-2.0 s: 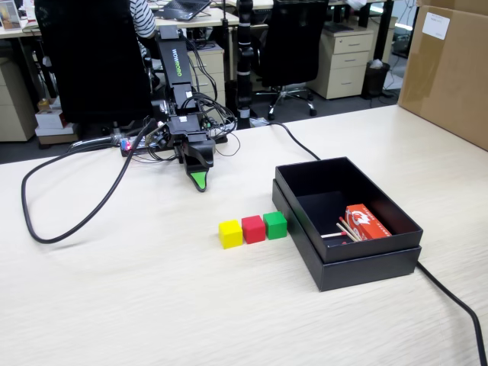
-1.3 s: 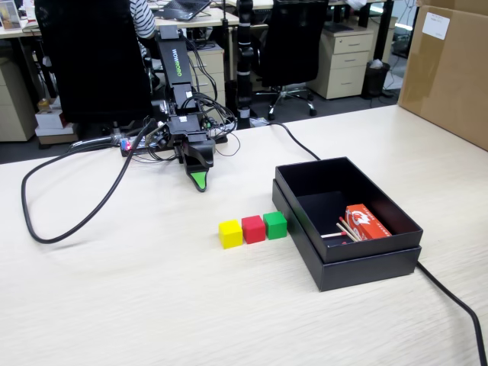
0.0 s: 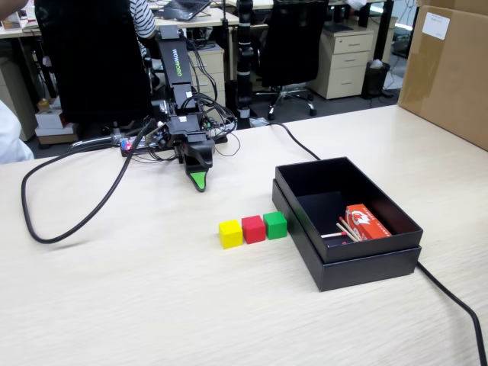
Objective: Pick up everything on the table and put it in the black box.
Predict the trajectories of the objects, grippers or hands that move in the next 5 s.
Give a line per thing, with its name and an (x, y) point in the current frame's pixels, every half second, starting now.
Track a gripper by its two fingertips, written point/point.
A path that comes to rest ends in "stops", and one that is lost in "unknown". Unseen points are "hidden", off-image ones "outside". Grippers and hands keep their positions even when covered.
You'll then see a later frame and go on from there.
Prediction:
yellow cube: (230, 234) (230, 234) (230, 234) (230, 234) (230, 234) (227, 208) (239, 174) (280, 191) (322, 207) (323, 211) (325, 214)
black robot gripper: (202, 191)/(202, 188) (198, 181)/(201, 178) (209, 202)/(213, 206) (220, 223)/(225, 235) (227, 237)/(231, 254) (225, 210)/(227, 223) (236, 177)/(240, 187) (275, 192)/(287, 202) (314, 207)/(333, 217) (284, 206)/(301, 216) (253, 204)/(270, 215)

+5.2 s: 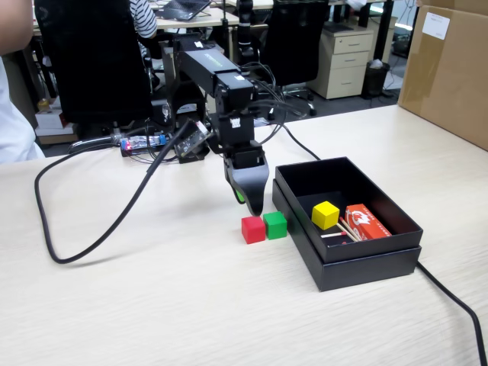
red cube: (253, 230) (252, 229) (249, 226) (291, 202) (318, 190) (321, 198) (322, 205) stops
green cube: (274, 225) (274, 225) (274, 225) (274, 225) (274, 225) (274, 225) (274, 225) (274, 225) (274, 225) (273, 224) (270, 197)
black robot gripper: (241, 203)/(257, 215) (246, 225)/(257, 238) (246, 229)/(251, 241) (286, 203)/(299, 213) (311, 189)/(329, 198) (309, 191)/(333, 199) (292, 175)/(317, 176) (266, 185)/(285, 192) (261, 212)/(281, 227) (266, 223)/(279, 237) (265, 202)/(272, 211)

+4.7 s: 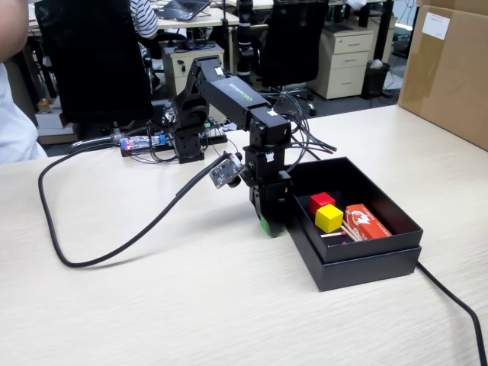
green cube: (272, 223) (269, 180) (316, 170) (326, 191) (329, 194) stops
black robot gripper: (267, 225)/(274, 237) (264, 186)/(270, 194) (310, 172)/(326, 181) (318, 191)/(336, 198) (299, 176)/(329, 174) (217, 145)/(228, 122) (192, 170)/(192, 168) (197, 182)/(197, 180) (202, 192)/(202, 190) stops

